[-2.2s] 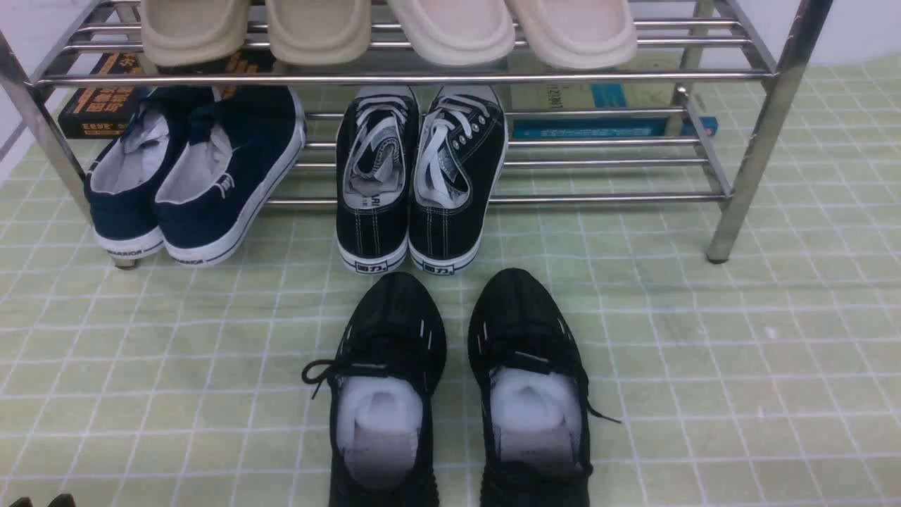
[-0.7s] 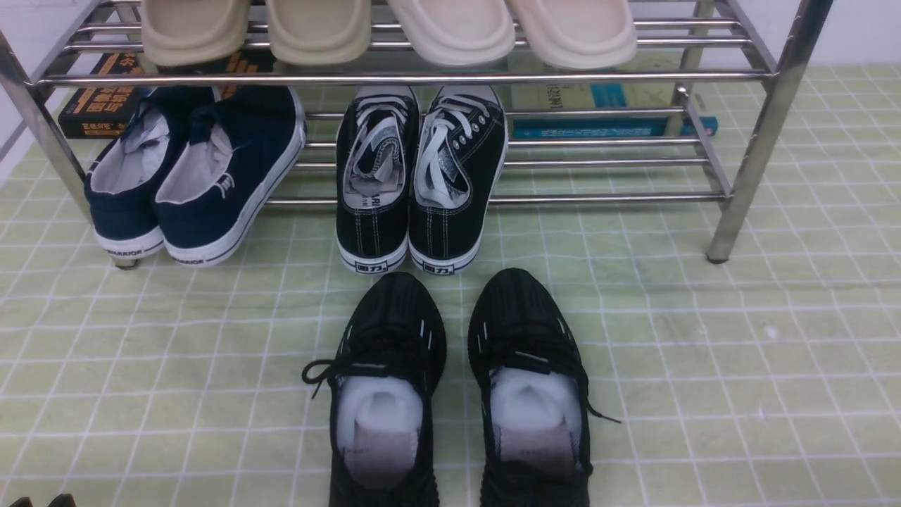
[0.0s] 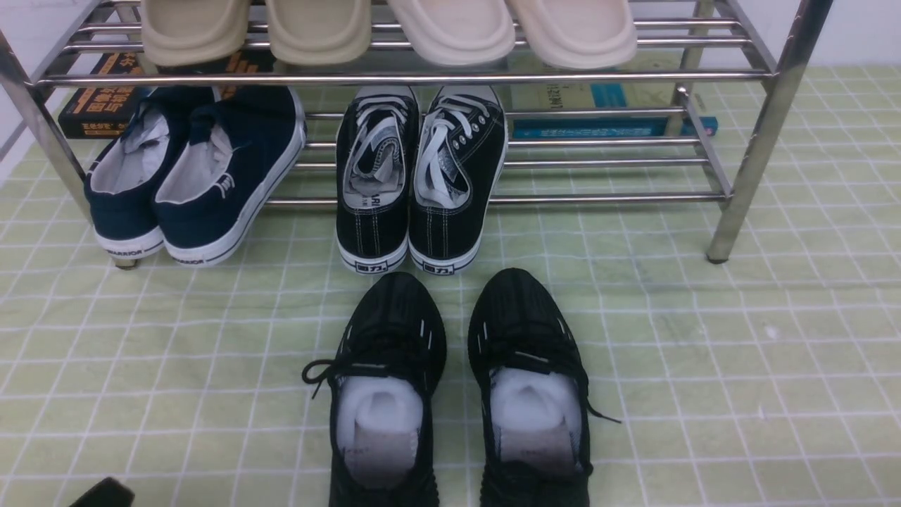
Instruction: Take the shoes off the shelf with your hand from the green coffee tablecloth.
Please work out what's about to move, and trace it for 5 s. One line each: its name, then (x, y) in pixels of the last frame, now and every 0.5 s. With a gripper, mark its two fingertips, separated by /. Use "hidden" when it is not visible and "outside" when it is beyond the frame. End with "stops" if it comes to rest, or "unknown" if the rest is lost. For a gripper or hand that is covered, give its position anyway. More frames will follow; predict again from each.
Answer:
black canvas sneaker with white laces: (376, 177) (376, 177) (376, 177) (376, 177) (376, 177) (376, 177) (376, 177) (365, 187) (349, 200) (318, 221) (213, 335)
robot's left gripper: outside/(115, 497) (103, 464)/(86, 439) (45, 433)/(30, 414) (94, 339)/(94, 338) (82, 245)/(84, 244) (296, 218)/(313, 214) (325, 185)/(373, 172) (343, 194)/(363, 189) (317, 195)/(318, 194) (271, 194)/(272, 194) (133, 338)/(135, 338)

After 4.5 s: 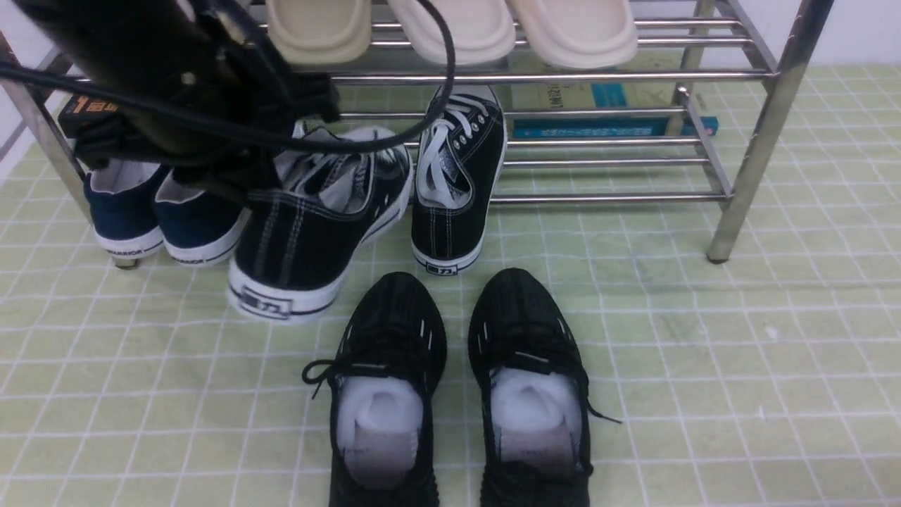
black canvas sneaker with white laces: (318, 221) (213, 335) (143, 412) (170, 397) (164, 398) (152, 400) (140, 397) stops
robot's left gripper: (271, 194)/(272, 194) (133, 338)/(135, 338) (76, 428)/(79, 427) (111, 400)/(113, 399) (107, 379)/(110, 378) (100, 432)/(103, 431) (52, 457)/(75, 450) outside outside/(17, 338) (155, 297)/(209, 281) (284, 215)/(332, 202)

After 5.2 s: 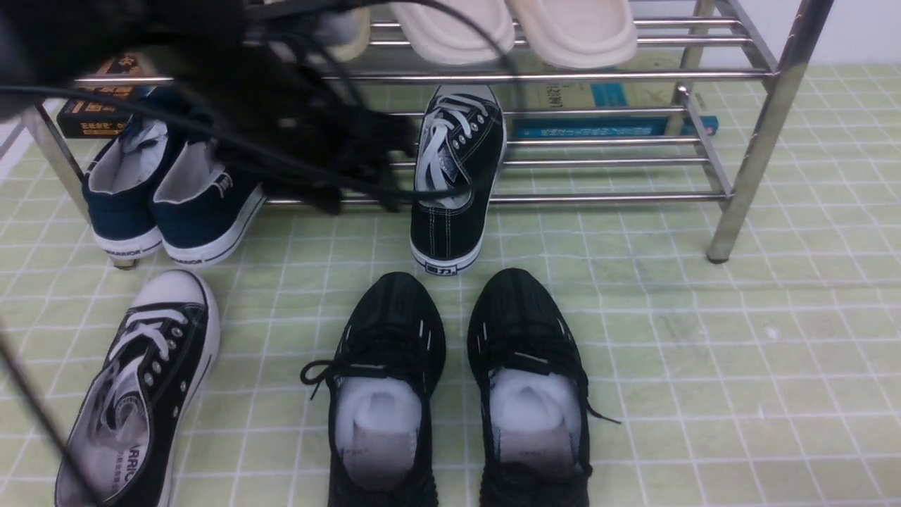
black canvas sneaker with white laces: (456, 177) (456, 177) (456, 180) (448, 183) (393, 205) (306, 270) (244, 361) (266, 379) (273, 397) stops
robot's left gripper: (340, 205)/(393, 200) (395, 204)/(447, 209) (414, 204)/(446, 208) (410, 207)/(411, 207) (347, 222)/(348, 221) (247, 279)/(249, 279) (181, 427)/(183, 426) (218, 430)/(221, 430) (225, 443)/(242, 439) (157, 361)/(202, 356) (60, 396)/(60, 396)

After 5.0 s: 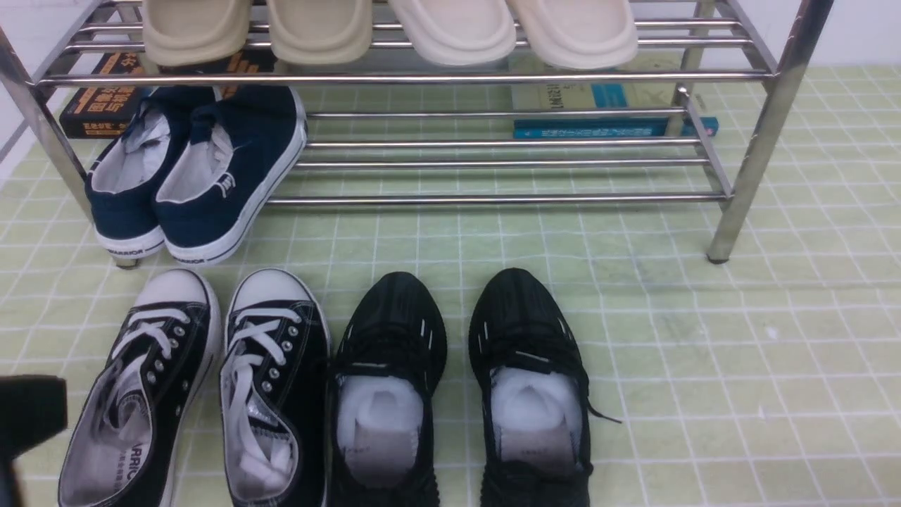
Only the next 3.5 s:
robot's left gripper: (60, 396)/(60, 396) (79, 484)/(79, 484) (55, 389)/(56, 390) (155, 401)/(157, 401) (46, 493)/(50, 492) outside outside outside

